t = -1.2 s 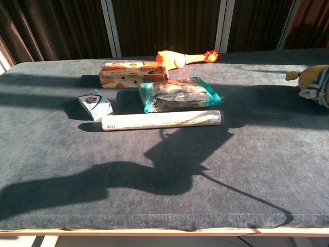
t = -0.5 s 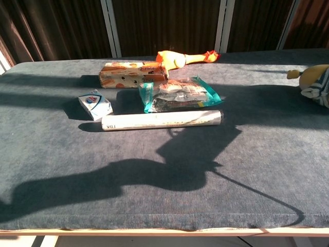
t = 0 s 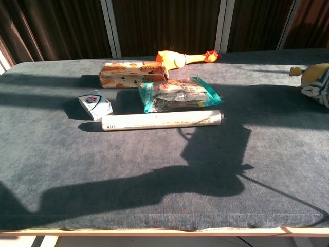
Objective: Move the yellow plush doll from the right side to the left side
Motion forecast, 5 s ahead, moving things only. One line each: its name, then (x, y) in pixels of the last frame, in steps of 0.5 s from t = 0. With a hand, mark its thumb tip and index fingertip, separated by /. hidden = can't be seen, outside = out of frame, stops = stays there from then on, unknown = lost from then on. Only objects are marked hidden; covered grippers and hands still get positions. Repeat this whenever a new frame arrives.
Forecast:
yellow plush doll with striped scarf: (325, 85) (288, 79) (216, 92) (176, 132) (175, 137) stops
left robot hand: outside outside outside outside outside outside outside (32, 134)/(49, 78) (98, 158)/(128, 101) (130, 163)/(154, 109) (136, 159)/(149, 118)
right robot hand: outside (299, 91)/(298, 60) (241, 107)/(226, 63) (202, 142)/(183, 105) (208, 142)/(180, 93) (273, 116)/(243, 68) (328, 95)/(301, 54) outside outside outside outside

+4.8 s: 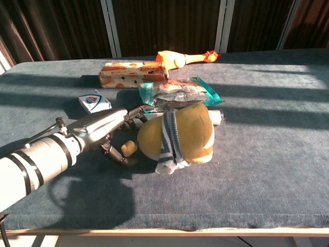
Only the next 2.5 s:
yellow plush doll with striped scarf: (175, 136) (173, 138) (115, 130) (35, 128) (9, 133) (3, 137)
left robot hand: (138, 161)/(155, 108) (132, 155)/(141, 134) (78, 132)/(88, 114) outside outside outside

